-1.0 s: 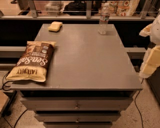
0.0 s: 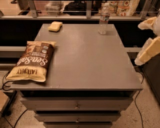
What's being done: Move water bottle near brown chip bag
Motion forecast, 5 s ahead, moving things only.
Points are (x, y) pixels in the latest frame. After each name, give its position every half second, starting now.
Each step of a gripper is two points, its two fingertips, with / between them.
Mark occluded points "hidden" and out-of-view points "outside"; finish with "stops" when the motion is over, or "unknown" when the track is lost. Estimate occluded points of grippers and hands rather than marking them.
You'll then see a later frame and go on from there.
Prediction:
robot gripper: (137, 63)/(139, 26) (132, 56)/(137, 23) (126, 49)/(136, 21) (113, 43)/(124, 26) (104, 35)/(106, 32) (103, 34)/(105, 31) (102, 32)/(104, 30) (98, 30)/(100, 28) (96, 27)/(100, 25) (95, 24)/(100, 20) (95, 22)/(99, 18)

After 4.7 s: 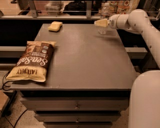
clear plastic water bottle: (104, 19) (102, 19) (96, 17) (95, 17) (91, 18) (85, 21) (76, 27) (69, 34) (61, 39) (56, 43) (54, 47)
robot gripper: (95, 23)/(100, 19) (95, 21)/(99, 18) (91, 19)/(94, 16) (90, 19)/(93, 16) (86, 21)/(89, 17) (80, 25)/(83, 20) (72, 32)/(74, 25) (65, 38)/(67, 31) (57, 44)/(60, 36) (51, 49)/(54, 39) (49, 53)/(52, 43)

